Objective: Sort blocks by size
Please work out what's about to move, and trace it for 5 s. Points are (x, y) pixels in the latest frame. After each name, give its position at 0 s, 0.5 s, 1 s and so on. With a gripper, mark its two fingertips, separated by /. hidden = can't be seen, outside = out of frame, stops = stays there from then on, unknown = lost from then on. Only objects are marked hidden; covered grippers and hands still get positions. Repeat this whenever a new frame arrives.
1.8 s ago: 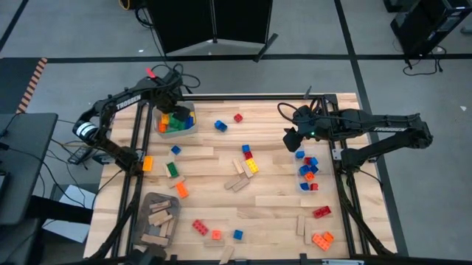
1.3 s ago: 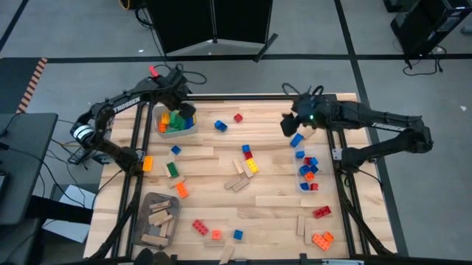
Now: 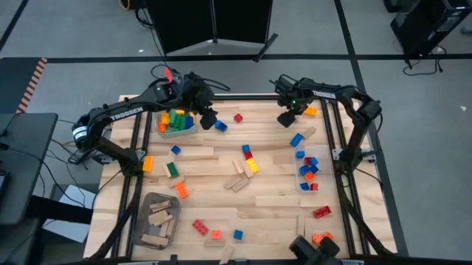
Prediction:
robot's left gripper: (213, 105)/(217, 113) (211, 103)/(216, 112) (211, 104)/(216, 112) (212, 115)/(217, 123) (214, 139)/(219, 147) (215, 159)/(218, 169) (247, 162)/(249, 175) (271, 155)/(276, 167) (271, 149)/(276, 157) (273, 147)/(274, 149) (261, 140)/(263, 143)
robot's right gripper: (290, 121)/(296, 115) (289, 122)/(294, 116) (290, 122)/(293, 119) (292, 117)/(295, 114) (293, 129)/(297, 124) (285, 153)/(288, 148) (275, 165)/(278, 159) (273, 165)/(276, 159) (273, 164)/(276, 158) (273, 162)/(277, 154) (284, 162)/(290, 150)

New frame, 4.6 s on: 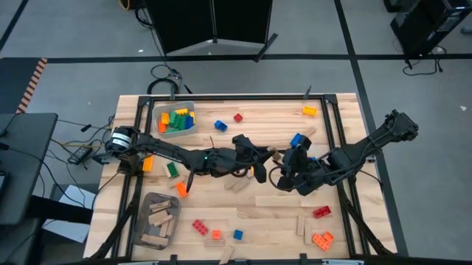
robot's left gripper: (273, 146)/(274, 148) (251, 140)/(253, 143) (192, 173)/(194, 176) (162, 210)/(162, 213) (160, 226)/(161, 230) (164, 231)/(164, 237) (154, 217)/(154, 223) (162, 215)/(162, 221) (180, 217)/(180, 223) (192, 210)/(191, 216) (198, 203)/(198, 209)
robot's right gripper: (273, 162)/(278, 153) (287, 161)/(293, 150) (288, 161)/(294, 151) (287, 161)/(293, 151) (283, 165)/(288, 155) (284, 169)/(289, 160) (287, 181)/(293, 173) (294, 195)/(301, 188) (301, 210)/(310, 206) (314, 229)/(326, 225) (325, 237)/(337, 230)

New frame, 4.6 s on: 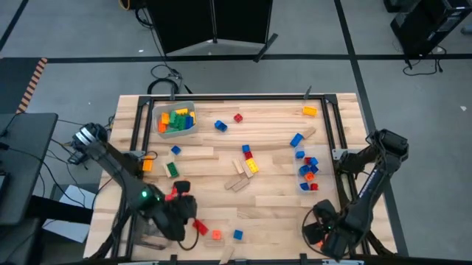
long orange brick: (321, 241) hidden hidden hidden hidden (297, 219) stops
wooden block: (301, 225) (301, 225) (301, 225) (299, 224) (292, 219) (284, 214) (281, 211) stops
wooden block: (308, 234) (308, 234) (308, 234) (307, 233) (298, 226) (290, 219) (286, 216) stops
robot's left gripper: (195, 208)/(195, 215) (198, 204)/(198, 210) (199, 203)/(199, 209) (203, 197)/(203, 202) (205, 196)/(206, 202) (206, 197)/(207, 203) (207, 197)/(207, 203) (208, 198)/(209, 204) (211, 201)/(211, 206) (213, 181)/(216, 193) (221, 176)/(226, 187)
robot's right gripper: (318, 232)/(330, 226) (324, 240)/(335, 232) (326, 240)/(335, 232) (325, 239)/(330, 234) (307, 225)/(310, 222) (301, 215)/(304, 212) (298, 197)/(302, 194) (313, 179)/(318, 177) (314, 179)/(323, 177) (302, 179)/(311, 176) (299, 178)/(307, 174)

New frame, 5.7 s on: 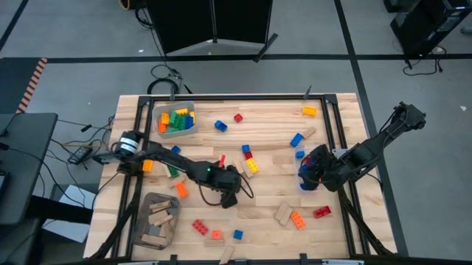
robot's left gripper: (229, 181)/(233, 192) (229, 180)/(231, 188) (225, 175)/(227, 179) (215, 169)/(217, 175) (183, 185)/(186, 191) (150, 214)/(152, 220) (145, 218)/(148, 227) (143, 213)/(147, 222) (201, 190)/(205, 200) (235, 158)/(235, 167) (220, 128)/(222, 137)
robot's right gripper: (299, 175)/(306, 169) (299, 171)/(305, 164) (297, 167)/(303, 160) (294, 165)/(299, 157) (293, 165)/(298, 158) (286, 163)/(291, 156) (285, 164)/(290, 157) (285, 154)/(290, 147) (283, 144)/(288, 138) (279, 123)/(286, 115) (298, 113)/(306, 109)

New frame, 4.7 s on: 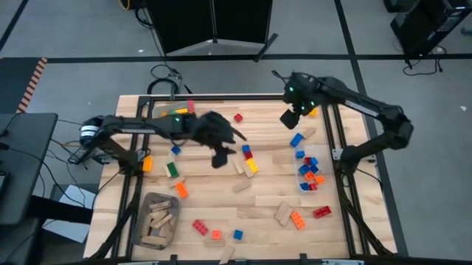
long yellow brick: (310, 111) (310, 111) (310, 111) (310, 112) (309, 111) (308, 111) (308, 111) (306, 113) (281, 97) (271, 109) (262, 133)
robot's left gripper: (236, 145)/(236, 154) (214, 120)/(216, 128) (202, 103)/(206, 110) (196, 96)/(199, 103) (193, 92)/(197, 99) (192, 87)/(197, 94) (192, 87)/(197, 94) (193, 86)/(197, 93) (202, 93)/(206, 100) (229, 107)/(233, 116) (253, 129)/(255, 138)
robot's right gripper: (287, 118)/(294, 111) (302, 111)/(309, 107) (304, 107)/(308, 100) (309, 112)/(313, 105) (309, 115)/(313, 107) (306, 112)/(311, 105) (306, 116)/(310, 107) (307, 118)/(310, 114) (282, 109)/(285, 105) (267, 118)/(268, 111) (260, 143)/(260, 136)

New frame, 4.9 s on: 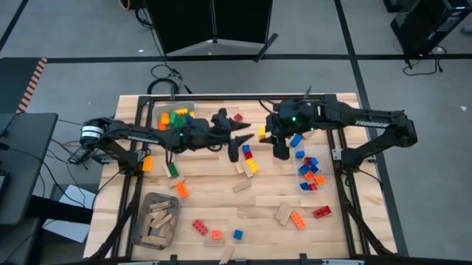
robot's right gripper: (260, 141)/(260, 134) (257, 146)/(257, 138) (253, 143)/(254, 136) (253, 142)/(254, 134) (252, 137)/(253, 129) (252, 141)/(252, 134) stops

